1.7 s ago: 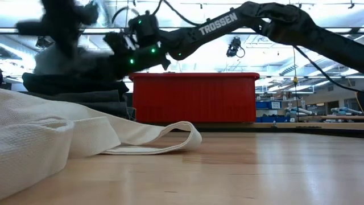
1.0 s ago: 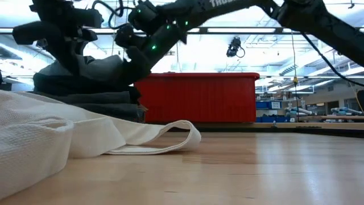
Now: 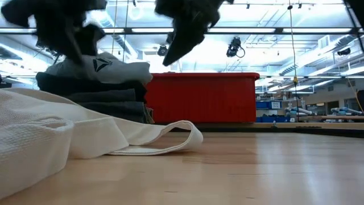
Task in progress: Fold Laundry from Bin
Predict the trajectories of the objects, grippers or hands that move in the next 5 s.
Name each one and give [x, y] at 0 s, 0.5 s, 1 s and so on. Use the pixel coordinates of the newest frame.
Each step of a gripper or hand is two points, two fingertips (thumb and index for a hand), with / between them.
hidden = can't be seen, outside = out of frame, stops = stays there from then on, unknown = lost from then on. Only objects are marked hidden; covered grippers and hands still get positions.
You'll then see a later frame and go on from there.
folded light gray t-shirt: [99, 69] [98, 75] [97, 77] [98, 74] [98, 72] [118, 80] [163, 83] [217, 82] [218, 82] [218, 82] [206, 73]
folded black garment: [91, 85] [91, 87] [90, 88] [90, 86] [90, 86] [100, 90] [145, 94] [214, 95] [215, 95] [214, 94] [205, 87]
folded dark gray garment: [91, 105] [91, 105] [91, 106] [91, 105] [91, 105] [107, 108] [149, 111] [203, 113] [204, 113] [204, 112] [200, 108]
blue plaid garment: hidden hidden hidden hidden hidden [128, 133] [164, 133] [218, 132] stops
robot's left gripper: [98, 72]/[82, 71] [110, 59]/[105, 62] [109, 76]/[105, 77] [70, 65]/[66, 63] [36, 84]/[32, 84] [48, 114]/[39, 119] [107, 128]/[104, 133] [165, 115]/[165, 119] [146, 115]/[144, 117] [158, 133]/[157, 136] [175, 134]/[174, 134]
robot's right gripper: [167, 63]/[165, 66] [179, 51]/[177, 55] [177, 61]/[176, 63] [155, 63]/[156, 65] [147, 47]/[148, 49] [162, 25]/[162, 27] [215, 9]/[214, 12] [249, 59]/[248, 61] [271, 97]/[271, 98] [252, 135]/[253, 135] [227, 132]/[228, 132]

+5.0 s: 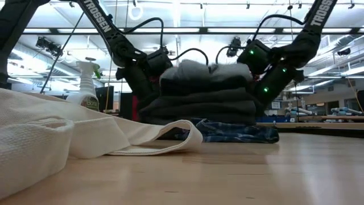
folded light gray t-shirt: [206, 73] [206, 46] [204, 29] [205, 17] [199, 4] [193, 14] [188, 31] [184, 46] [185, 56] [188, 64] hidden
folded black garment: [205, 87] [206, 62] [204, 46] [206, 31] [200, 16] [195, 27] [191, 43] [188, 58] [188, 62] hidden hidden
folded dark gray garment: [200, 108] [199, 91] [198, 74] [202, 57] [198, 40] [192, 48] [187, 61] [183, 72] [188, 73] hidden hidden
blue plaid garment: [217, 132] [223, 114] [218, 95] [217, 76] [214, 57] [211, 62] [208, 72] [206, 80] hidden hidden hidden
hand on the left: outside outside outside outside outside outside outside [95, 17]/[133, 10] [93, 6]/[108, 26] [78, 5]/[88, 29] [43, 15]/[75, 25]
hand on the right: outside outside outside outside outside outside outside [267, 6]/[224, 6] [260, 4]/[246, 26] [267, 14]/[280, 54] outside
robot's left gripper: [175, 134]/[174, 134] [188, 108]/[188, 105] [194, 87]/[196, 84] [204, 67]/[206, 65] [200, 47]/[202, 43] [189, 45]/[192, 43] [183, 59]/[186, 59] [180, 77]/[184, 77] [178, 92]/[180, 91] [173, 96]/[175, 96] [166, 100]/[167, 101]
robot's right gripper: [227, 132]/[228, 132] [214, 101]/[214, 102] [205, 80]/[206, 81] [207, 59]/[208, 60] [198, 37]/[198, 38] [188, 36]/[188, 37] [187, 49]/[187, 50] [186, 68]/[187, 70] [184, 83]/[184, 84] [195, 97]/[195, 97] [215, 110]/[215, 109]

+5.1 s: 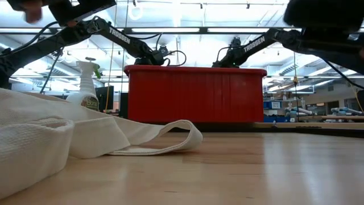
robot's left gripper: [165, 100]/[166, 102] [156, 80]/[160, 84] [171, 43]/[173, 43] [163, 21]/[164, 21] [148, 23]/[148, 23] [131, 43]/[131, 43] [114, 51]/[114, 51] [113, 64]/[113, 64] stops
robot's right gripper: [219, 110]/[220, 110] [233, 88]/[235, 86] [219, 43]/[219, 43] outside [241, 9]/[241, 9] [253, 53]/[253, 53] [261, 62]/[261, 63] stops

